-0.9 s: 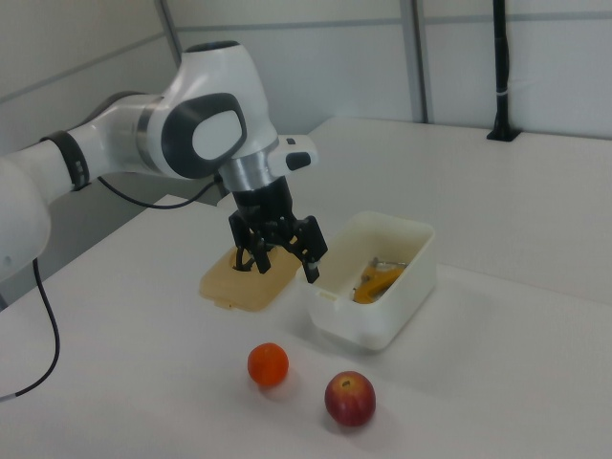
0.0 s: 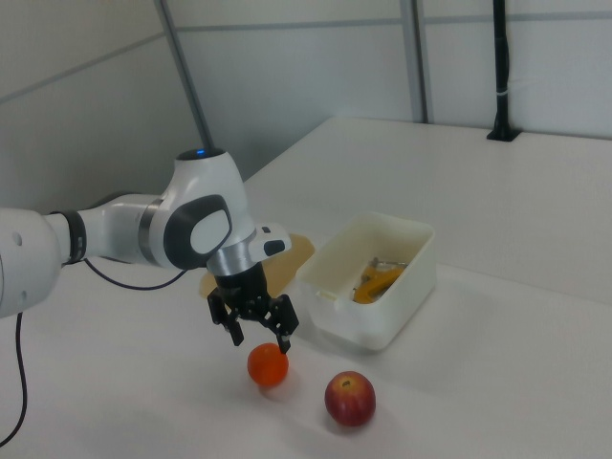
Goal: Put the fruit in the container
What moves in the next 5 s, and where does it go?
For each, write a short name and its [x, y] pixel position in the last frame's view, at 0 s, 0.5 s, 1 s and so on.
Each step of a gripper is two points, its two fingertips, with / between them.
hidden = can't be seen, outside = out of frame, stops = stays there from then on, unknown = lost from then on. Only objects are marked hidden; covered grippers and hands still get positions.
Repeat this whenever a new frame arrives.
orange: [268, 364] [268, 364] [268, 364] [271, 363] [271, 329] [282, 309] [303, 306] [324, 303] [333, 301] stops
gripper: [285, 350]/[242, 344] [275, 356]/[233, 353] [281, 367]/[239, 368] [293, 367]/[259, 369] [295, 349]/[262, 352] [305, 273]/[272, 270] [351, 259]/[318, 255] [360, 259]/[321, 254] [334, 298]/[291, 294] [351, 359]/[305, 354] [360, 391]/[312, 388]

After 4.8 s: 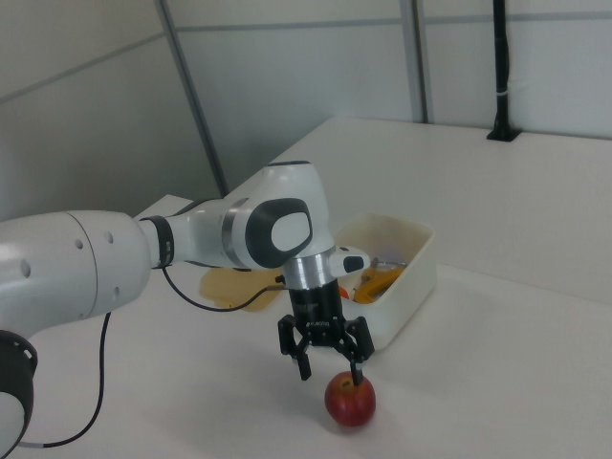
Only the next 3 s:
red apple: [350, 399] [349, 399] [346, 370] [342, 334] [342, 305] [356, 306] [371, 306]
gripper: [358, 383]/[310, 379] [366, 399]/[319, 396] [371, 404]/[329, 403] [370, 383]/[327, 382] [358, 298]/[318, 292] [357, 265]/[321, 258] [346, 270]/[305, 262]

